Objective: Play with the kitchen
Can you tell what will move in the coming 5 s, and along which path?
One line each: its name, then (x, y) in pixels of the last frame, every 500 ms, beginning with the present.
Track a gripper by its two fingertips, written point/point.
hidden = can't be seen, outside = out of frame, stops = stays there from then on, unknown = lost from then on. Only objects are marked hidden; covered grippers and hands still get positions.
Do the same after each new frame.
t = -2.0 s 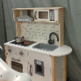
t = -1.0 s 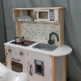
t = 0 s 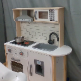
white robot gripper: outside outside outside outside outside outside outside outside outside (7, 59)/(7, 66) (8, 59)/(8, 67)

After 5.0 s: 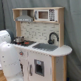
white robot gripper: (8, 59)/(8, 67) (9, 60)/(9, 67) (10, 60)/(10, 67) (11, 60)/(11, 67) (13, 59)/(13, 67) (15, 59)/(15, 66) (17, 58)/(17, 65) (18, 58)/(18, 65) (18, 58)/(18, 65) (18, 58)/(18, 65) (17, 58)/(17, 66)

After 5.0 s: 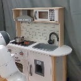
white oven door with window and gray handle: (17, 68) (17, 68) (17, 68) (17, 68) (17, 68) (15, 69) (13, 70) (12, 71) stops
white robot gripper: (17, 58)/(17, 66) (17, 58)/(16, 66) (16, 57)/(16, 65) (17, 58)/(18, 64) (18, 58)/(18, 64) (15, 61)/(15, 63) (11, 63)/(11, 64) (9, 61)/(9, 65) (9, 60)/(9, 67) (8, 60)/(7, 67) (4, 61)/(4, 69)

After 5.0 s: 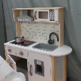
white oven door with window and gray handle: (12, 71) (12, 71) (12, 71) (12, 71) (12, 71) (12, 71) (10, 71) (8, 71) (7, 71) stops
white robot gripper: (4, 61)/(4, 69) (4, 61)/(4, 69) (5, 61)/(5, 68) (8, 60)/(9, 67) (10, 60)/(10, 67) (10, 61)/(11, 67) (9, 62)/(9, 63) (5, 62)/(5, 63) (4, 62)/(4, 63) (3, 61)/(3, 66) (1, 61)/(2, 68)

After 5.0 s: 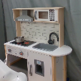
white robot gripper: (1, 61)/(2, 68) outside outside outside outside outside outside outside outside (5, 41)/(5, 48) (8, 40)/(8, 47)

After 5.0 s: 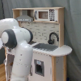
white robot gripper: (8, 40)/(8, 47) (12, 39)/(10, 45) (15, 39)/(13, 44) (17, 39)/(16, 43) (19, 40)/(17, 44) (20, 42)/(18, 46) (20, 43)/(18, 48) (21, 44)/(19, 50) (21, 46)/(19, 51) (20, 47)/(19, 53) (19, 47)/(18, 53)

